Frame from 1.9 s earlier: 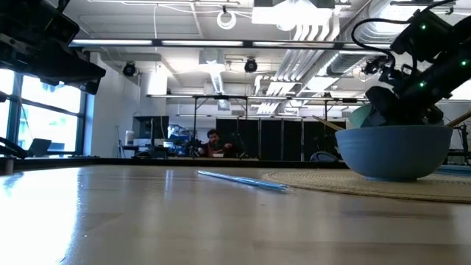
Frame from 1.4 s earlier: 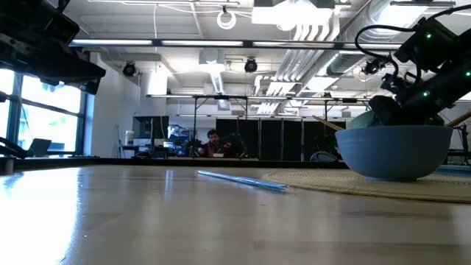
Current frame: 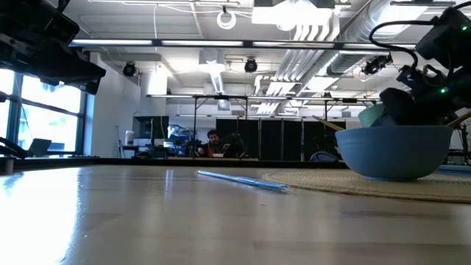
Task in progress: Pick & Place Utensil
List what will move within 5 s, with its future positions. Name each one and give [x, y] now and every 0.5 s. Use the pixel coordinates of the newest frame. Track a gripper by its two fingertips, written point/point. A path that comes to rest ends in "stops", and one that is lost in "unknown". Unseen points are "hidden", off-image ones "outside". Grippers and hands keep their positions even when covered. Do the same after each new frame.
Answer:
robot's right gripper: [369, 132]/[390, 135] [367, 134]/[390, 138] [367, 137]/[392, 139] [367, 139]/[393, 141] [368, 143]/[394, 147] [369, 143]/[396, 149] [374, 140]/[404, 147] [386, 132]/[416, 138] [388, 126]/[418, 135] [391, 108]/[419, 120] [361, 59]/[382, 76]

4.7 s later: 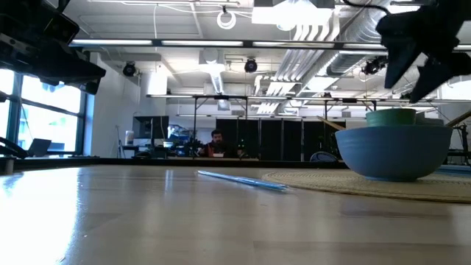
blue wrapped straw: [242, 180] [242, 180] [242, 180] [242, 180] [250, 166] [264, 144] [278, 122] [313, 82] [348, 63] [363, 73] [370, 77]
robot's right gripper: [387, 92]/[412, 106] [331, 42]/[351, 60] [243, 92]/[267, 102] [212, 154]/[233, 156] [211, 177]/[224, 177] [220, 180]/[223, 180] [219, 136]/[219, 136] [274, 68]/[274, 68] [335, 38]/[335, 38] [355, 56]/[355, 56] [360, 62]/[361, 62]

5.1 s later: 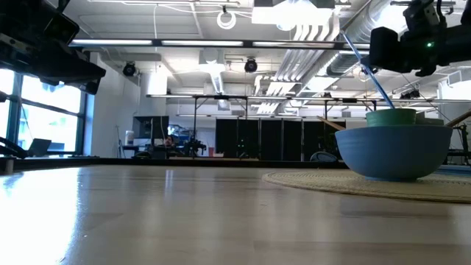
blue wrapped straw: [372, 77] [375, 113] [370, 111] stops
robot's right gripper: [361, 61]/[362, 61] [366, 56]/[372, 58] [355, 5]/[362, 8] outside outside outside [370, 11]/[370, 11] [385, 9]/[385, 9] [384, 26]/[384, 26] [386, 34]/[386, 34] [375, 61]/[375, 62]

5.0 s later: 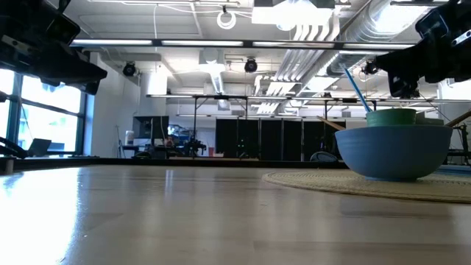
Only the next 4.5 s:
robot's left gripper: [98, 83]/[98, 83] [98, 83]/[98, 83] [100, 81]/[100, 81] [110, 69]/[110, 69] [96, 60]/[96, 60] [111, 70]/[111, 70] [90, 63]/[90, 63] [78, 58]/[78, 58] stops

